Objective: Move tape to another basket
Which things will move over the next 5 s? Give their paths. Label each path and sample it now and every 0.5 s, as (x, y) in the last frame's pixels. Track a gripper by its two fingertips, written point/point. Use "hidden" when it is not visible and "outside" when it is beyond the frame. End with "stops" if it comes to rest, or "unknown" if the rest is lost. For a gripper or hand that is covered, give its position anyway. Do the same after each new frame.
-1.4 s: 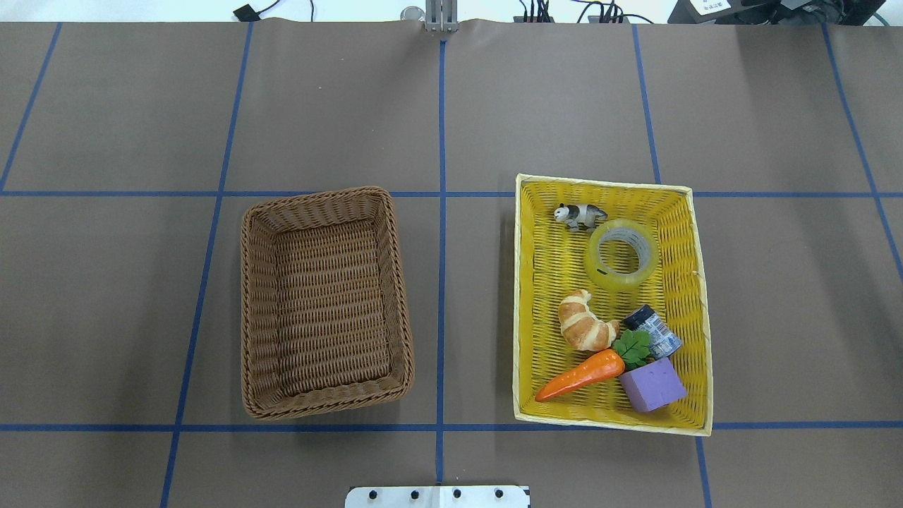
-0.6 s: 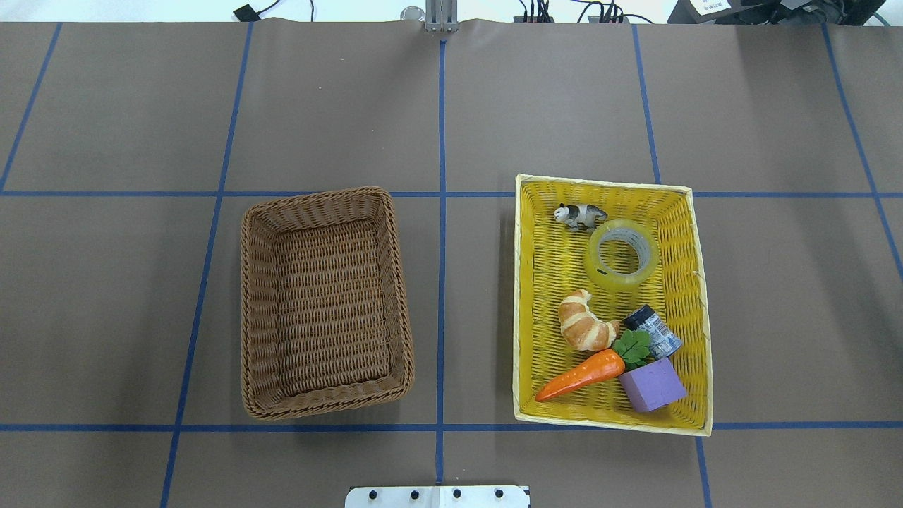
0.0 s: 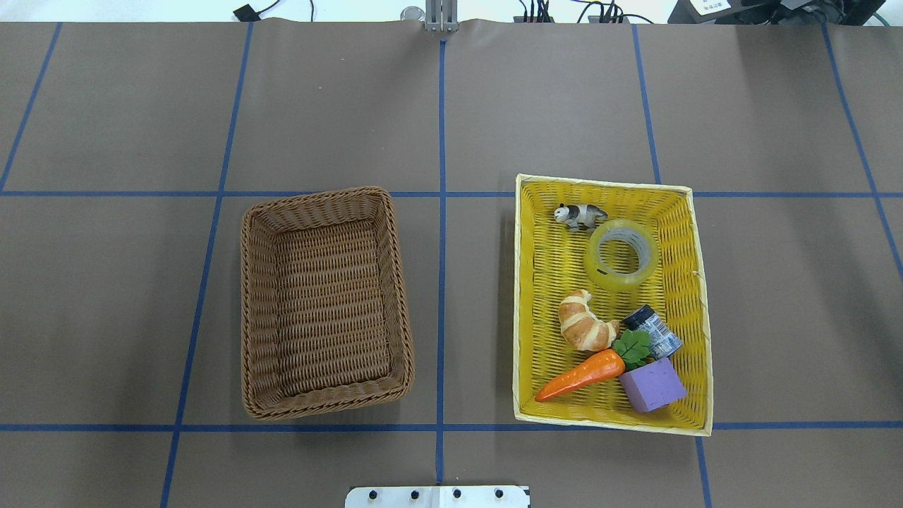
yellow tape roll: (621, 254) (621, 254) (621, 254) (621, 254) (621, 254) (621, 254) (622, 256) (622, 258) (619, 237) (587, 196) (539, 181)
robot's right gripper: outside (900, 134)/outside (770, 124)/(820, 108) (681, 164)/(725, 146) (644, 212)/(683, 192) (634, 238)/(672, 217) (630, 258)/(665, 237) (640, 255)/(653, 247) (640, 229)/(649, 224) (612, 193)/(622, 190) (564, 185)/(575, 185)

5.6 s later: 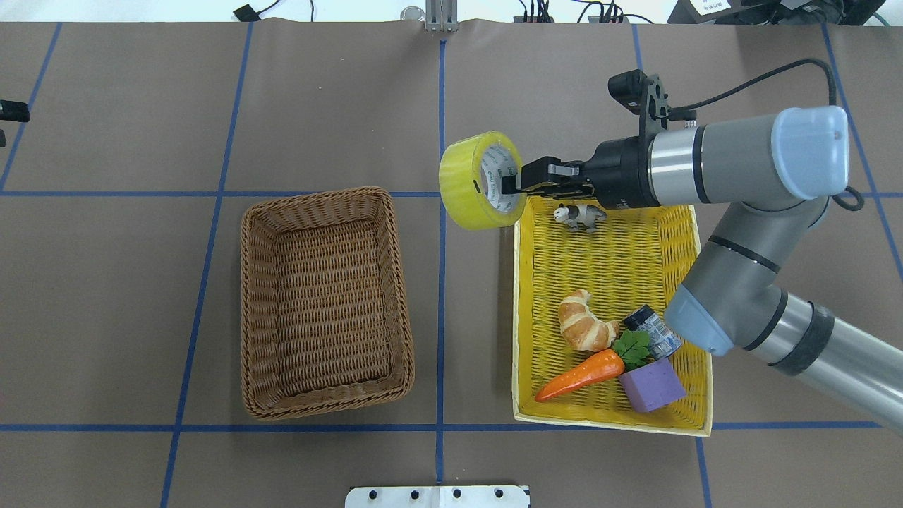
yellow tape roll: (481, 181) (420, 200) (372, 241) (354, 267) (355, 254) (355, 240) stops
robot's left gripper: (10, 137)/(32, 114) (91, 122)/(88, 68) (204, 183)/(200, 124) (214, 200)/(198, 127) (230, 207)/(193, 120) (256, 213)/(214, 122) (281, 224)/(241, 132) (312, 235)/(273, 141) (337, 249)/(304, 157) (362, 265)/(335, 176) (370, 256)/(350, 186)
robot's right gripper: (507, 189)/(516, 192) (448, 207)/(456, 211) (386, 256)/(395, 260) (381, 285)/(389, 289) (383, 268)/(391, 272) (382, 251)/(389, 256) stops

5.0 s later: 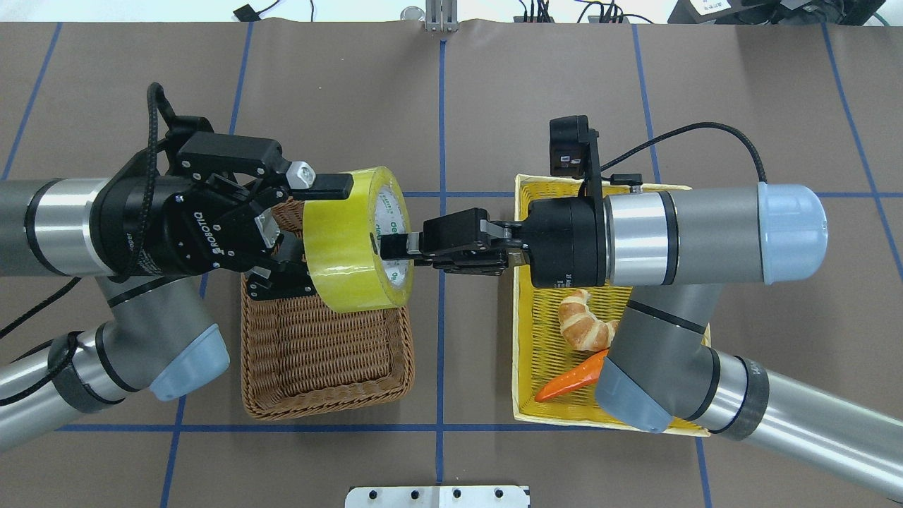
yellow tape roll: (357, 238) (345, 270) (343, 263) (335, 240) (316, 243) (308, 255) (298, 261) (296, 264) (300, 270) (306, 281) (312, 289)
robot's left gripper: (370, 256)/(350, 186) (369, 237)/(363, 217) (367, 238)/(362, 219) (362, 196)/(363, 179) (351, 226)/(359, 215) (343, 245)/(354, 237) (333, 255)/(345, 250) (321, 260)/(333, 258) (336, 273)/(349, 273) (335, 289)/(348, 290) (312, 277)/(349, 282)
robot's right gripper: (384, 249)/(392, 255) (385, 230)/(410, 254) (433, 220)/(457, 242) (574, 133)/(596, 152) (667, 80)/(695, 89) (724, 36)/(761, 35) (807, 35)/(852, 13) (875, 61)/outside outside outside outside

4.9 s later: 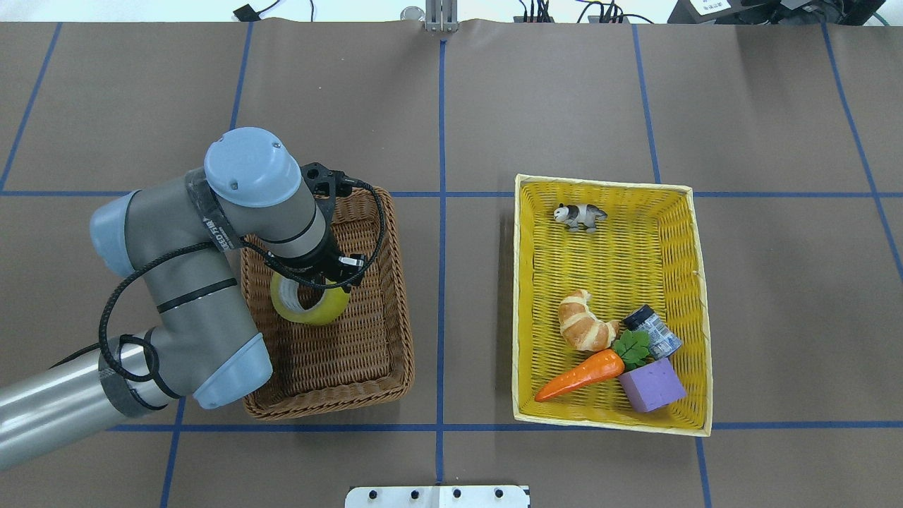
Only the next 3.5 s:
robot's left gripper: (326, 286)/(347, 289) (255, 247)/(312, 258) (97, 186)/(158, 200) outside outside outside outside outside

